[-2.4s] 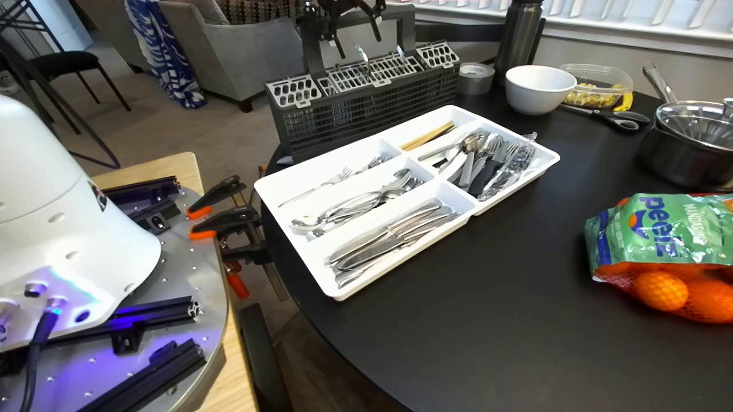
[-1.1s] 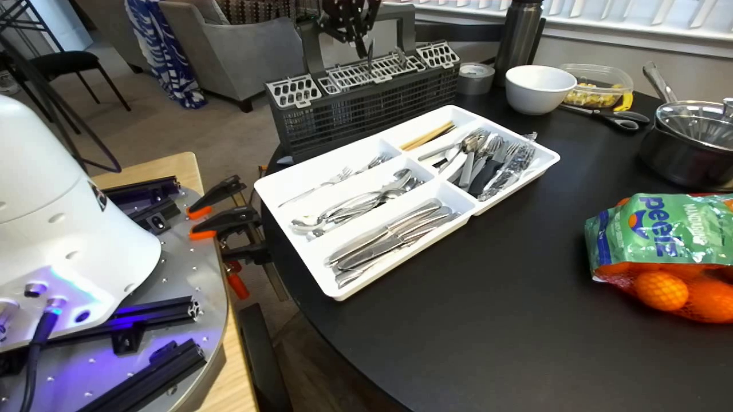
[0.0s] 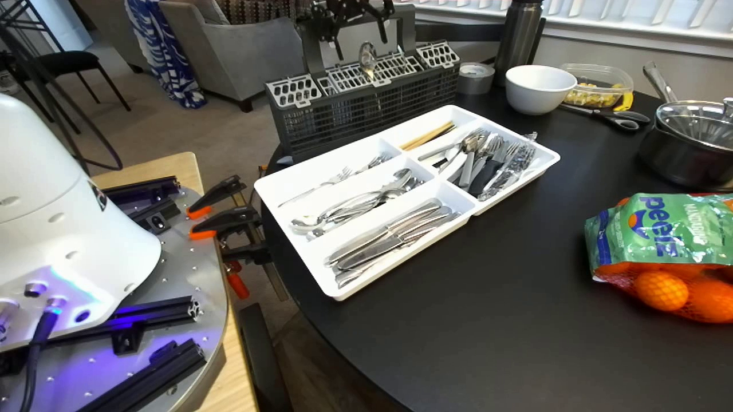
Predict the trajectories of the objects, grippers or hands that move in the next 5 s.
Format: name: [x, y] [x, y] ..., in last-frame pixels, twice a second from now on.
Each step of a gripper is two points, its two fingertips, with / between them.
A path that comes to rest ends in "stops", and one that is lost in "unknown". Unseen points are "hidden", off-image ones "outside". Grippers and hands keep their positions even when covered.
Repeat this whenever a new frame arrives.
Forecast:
gripper: [343, 58]/[383, 43] [346, 39]/[389, 23] [357, 41]/[398, 29] [375, 47]/[415, 26] [385, 15]/outside [357, 13]/outside [336, 46]/[382, 30] [339, 64]/[381, 49] [352, 68]/[377, 58] [365, 65]/[370, 63] [369, 55]/[376, 52]

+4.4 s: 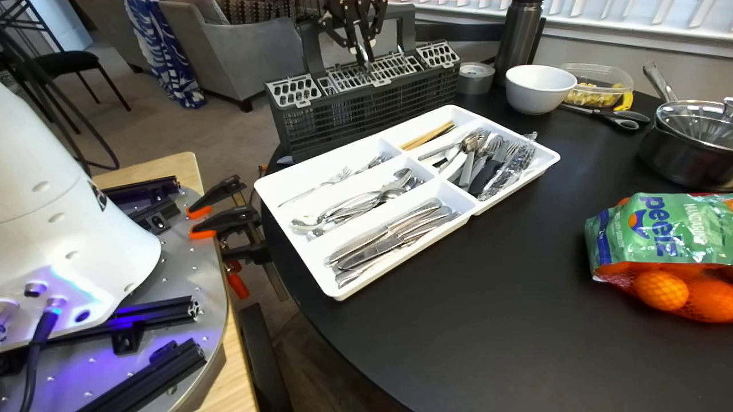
metal spoon: [373, 86] [373, 86] [373, 86] [373, 86] [373, 86] [373, 86] [372, 84] [372, 73] [372, 60] [371, 35] [374, 29]
gripper: [363, 66]/[372, 62] [371, 57]/[373, 55] [362, 51]/[384, 40] [346, 50]/[388, 36] [338, 61]/[379, 49] [345, 68]/[370, 61] [363, 58]/[369, 57] [370, 43]/[373, 42] [369, 13]/[373, 12] outside outside

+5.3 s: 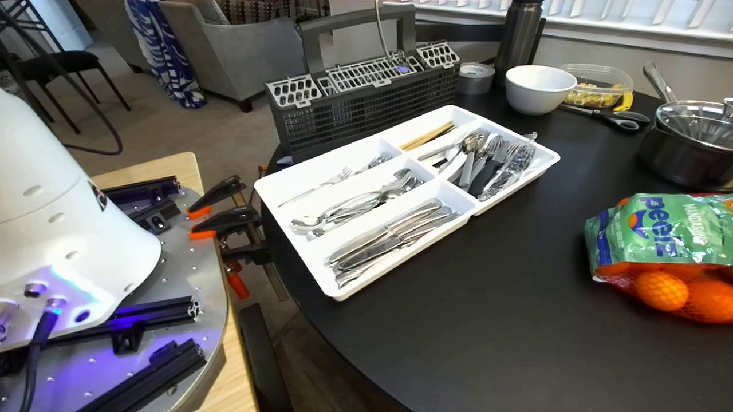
metal spoon: [380, 25] [375, 40] [370, 56] [365, 71] [362, 93] [349, 124] [354, 148] [360, 169] [360, 184] [348, 209] [348, 209]
gripper: outside outside outside [381, 25]/[386, 26] [384, 51]/[389, 52] [369, 90]/[373, 92] [380, 115]/[384, 117] [387, 136]/[391, 137] [391, 143]/[397, 146] [382, 133]/[412, 146] [386, 83]/[440, 93]

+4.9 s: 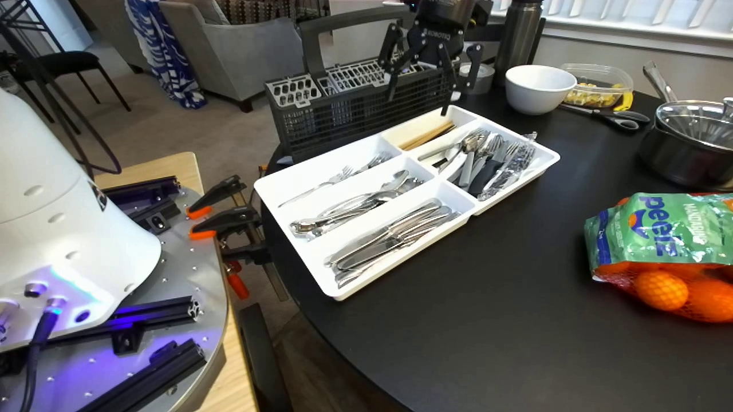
gripper: [391, 103]/[440, 117] [358, 36]/[416, 36] outside outside outside [372, 18]/outside [388, 40]/[412, 16] [390, 40]/[413, 16] [386, 68]/[405, 40] [389, 76]/[399, 47] [395, 70]/[403, 40]

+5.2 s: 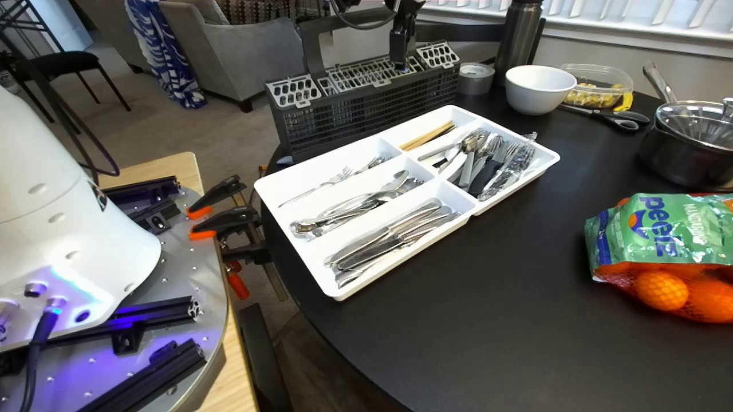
metal fork: [402, 85] [402, 85] [402, 85] [403, 83] [403, 81] [401, 72] [398, 56] [402, 53] [399, 32] [396, 21] [385, 31]
gripper: [400, 68]/[409, 36] [399, 69]/[408, 40] [401, 64]/[405, 50] [402, 56]/[403, 56] [408, 47]/[409, 46] [404, 44]/[405, 43] [401, 22]/[402, 21] [405, 21]/[406, 20] outside outside [420, 20]/[422, 18]

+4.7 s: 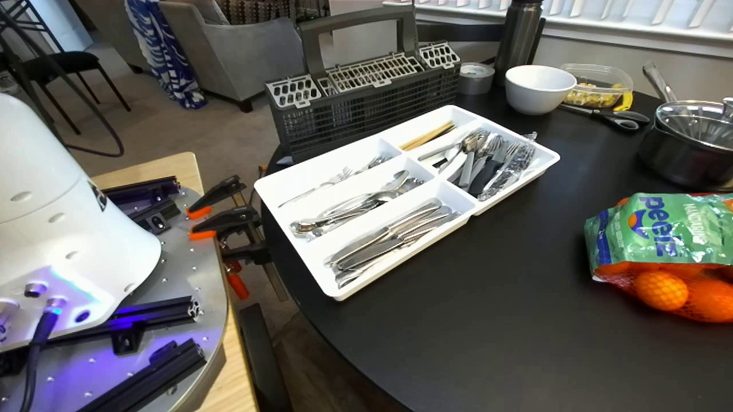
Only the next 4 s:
metal fork: [395, 17] [377, 43] [358, 70] [345, 96] [342, 121] [333, 141] [319, 177] [316, 187] [317, 186]
gripper: outside [402, 28]/[404, 27] [371, 19]/[373, 19] [368, 69]/[370, 70] [366, 97]/[368, 97] [358, 122]/[359, 123] [352, 136]/[359, 138] [358, 113]/[384, 119] [367, 37]/[411, 37]

